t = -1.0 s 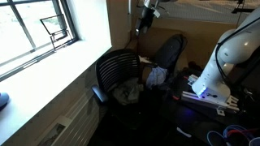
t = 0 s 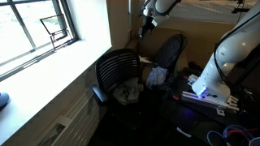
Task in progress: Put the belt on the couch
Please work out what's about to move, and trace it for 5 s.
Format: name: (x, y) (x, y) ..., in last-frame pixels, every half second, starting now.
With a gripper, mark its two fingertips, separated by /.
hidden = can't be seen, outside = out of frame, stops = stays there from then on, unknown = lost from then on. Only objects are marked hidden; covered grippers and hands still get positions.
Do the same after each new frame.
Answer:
brown leather belt: (143, 71) (143, 71) (143, 71) (143, 71) (143, 71) (143, 71) (143, 71) (143, 71) (143, 71) (142, 70) (138, 54)
gripper: (148, 34)/(141, 39) (166, 34)/(158, 38) (162, 42)/(155, 45) (160, 54)/(153, 56) (157, 55)/(149, 57) (153, 59)/(144, 59) (150, 63)/(142, 62) (149, 63)/(142, 63) (146, 63)/(142, 62) (146, 61)/(142, 61) (143, 43)/(139, 41)

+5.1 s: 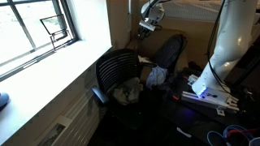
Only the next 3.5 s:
brown leather belt: (137, 52) (140, 43) (140, 33) (148, 30) (157, 41) (156, 47) (153, 50) (154, 53)
gripper: (143, 40)/(139, 38) (149, 29)/(146, 27) (151, 16)/(148, 13) (162, 10)/(161, 7) (165, 25)/(162, 23) (162, 31)/(160, 30) (158, 36)/(155, 35) (160, 39)/(155, 38)

